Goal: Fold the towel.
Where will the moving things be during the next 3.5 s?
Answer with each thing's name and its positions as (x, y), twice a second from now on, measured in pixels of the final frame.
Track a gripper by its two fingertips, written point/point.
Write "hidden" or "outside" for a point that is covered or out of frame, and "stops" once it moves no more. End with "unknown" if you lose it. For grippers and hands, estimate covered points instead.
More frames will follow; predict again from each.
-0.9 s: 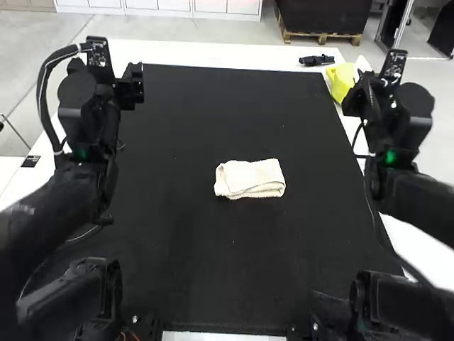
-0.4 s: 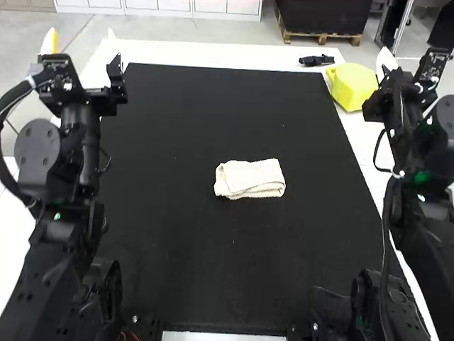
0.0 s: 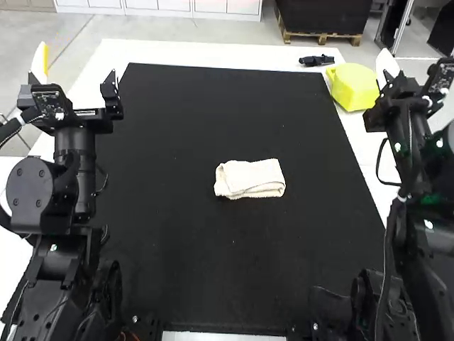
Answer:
robot's left gripper: (49, 50)/(103, 47) (47, 49)/(102, 47) (49, 51)/(104, 49) (62, 56)/(114, 57) (74, 59)/(122, 60) (89, 94)/(129, 90) (100, 122)/(137, 116) (108, 147)/(143, 143)
robot's right gripper: (386, 50)/(386, 50) (381, 56)/(381, 56) (376, 65)/(376, 65) (376, 67)/(376, 67) (361, 80)/(376, 71) (344, 104)/(385, 85) (346, 115)/(384, 112) (339, 147)/(372, 151)

